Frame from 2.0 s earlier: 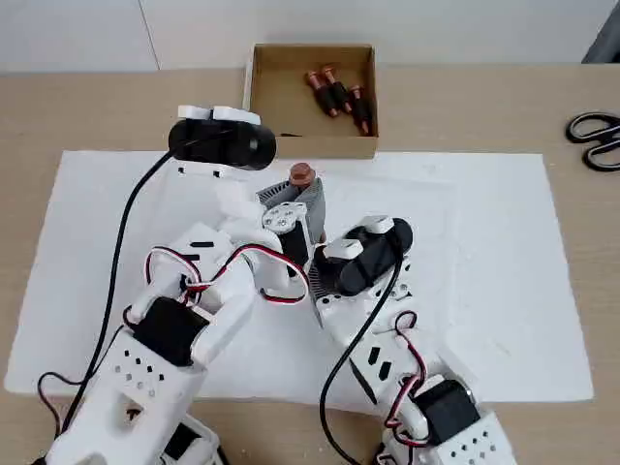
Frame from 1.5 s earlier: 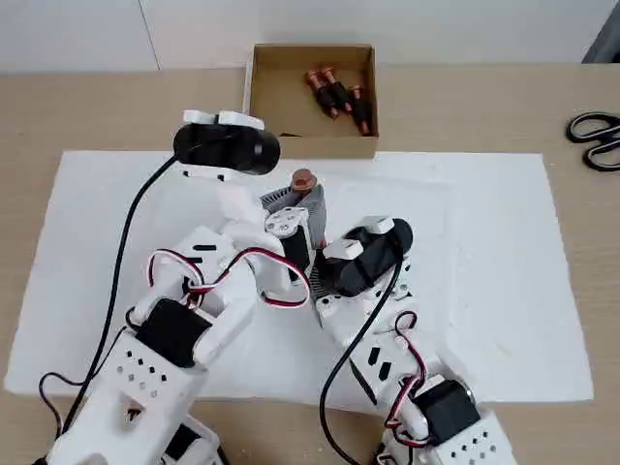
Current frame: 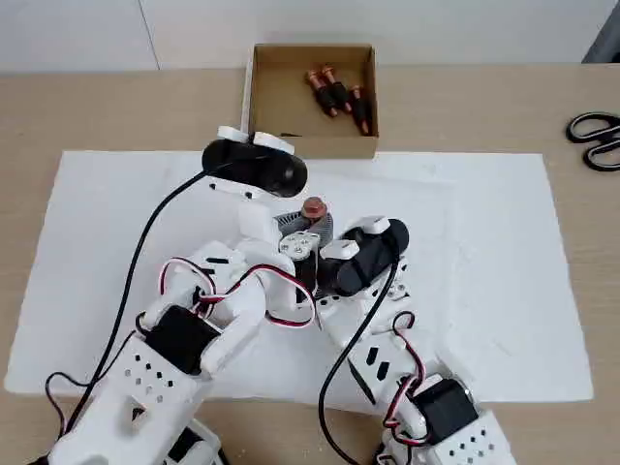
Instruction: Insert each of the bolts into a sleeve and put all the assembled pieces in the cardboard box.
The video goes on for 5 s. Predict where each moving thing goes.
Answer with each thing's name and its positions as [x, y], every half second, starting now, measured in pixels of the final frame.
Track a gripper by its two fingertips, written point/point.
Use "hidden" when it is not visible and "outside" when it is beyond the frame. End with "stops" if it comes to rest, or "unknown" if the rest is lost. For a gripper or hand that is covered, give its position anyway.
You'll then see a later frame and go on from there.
copper-coloured bolt: [314, 219] [314, 229] [313, 240] [314, 249] [318, 254] [322, 260] [325, 259] hidden hidden hidden hidden
left gripper: [306, 212]/[328, 213] [305, 223]/[327, 223] [305, 233]/[326, 233] [301, 238]/[326, 239] [287, 223]/[328, 226] [273, 208]/[330, 214] [195, 241]/[249, 237] [191, 270]/[250, 269] stops
right gripper: [308, 260]/[330, 255] [306, 261]/[328, 256] [303, 262]/[326, 257] [302, 262]/[325, 258] [305, 262]/[328, 257] [308, 262]/[331, 256] [313, 259]/[335, 254] [338, 193]/[360, 187] [319, 130]/[340, 125] [301, 84]/[322, 79] [294, 97]/[321, 91]

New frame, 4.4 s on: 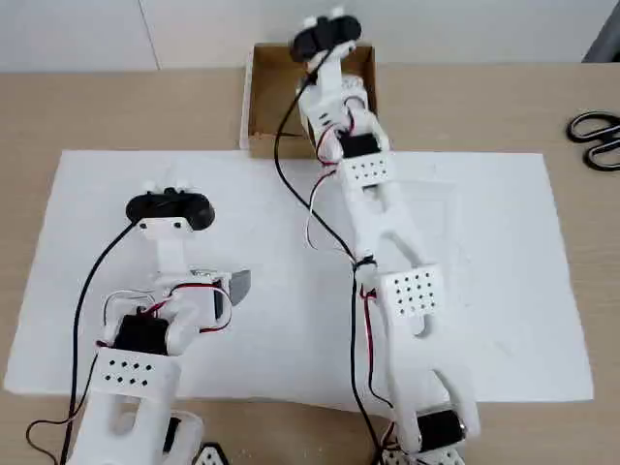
copper-coloured bolt: hidden hidden [302, 108] [285, 122] stops
left gripper: [191, 270]/[250, 270] [191, 270]/[250, 270] [191, 270]/[250, 270] [192, 256]/[246, 255] [174, 229]/[235, 230] [172, 237]/[233, 238] [177, 243]/[237, 244] [185, 262]/[243, 262] [192, 274]/[246, 275] stops
right gripper: [303, 80]/[324, 76] [294, 98]/[315, 93] [294, 93]/[344, 81] [301, 58]/[356, 43] [342, 27]/[412, 16] [426, 33]/[517, 29] [448, 192]/[534, 172] [391, 218]/[459, 209] [407, 267]/[466, 265] [405, 274]/[464, 272] [405, 274]/[464, 272]

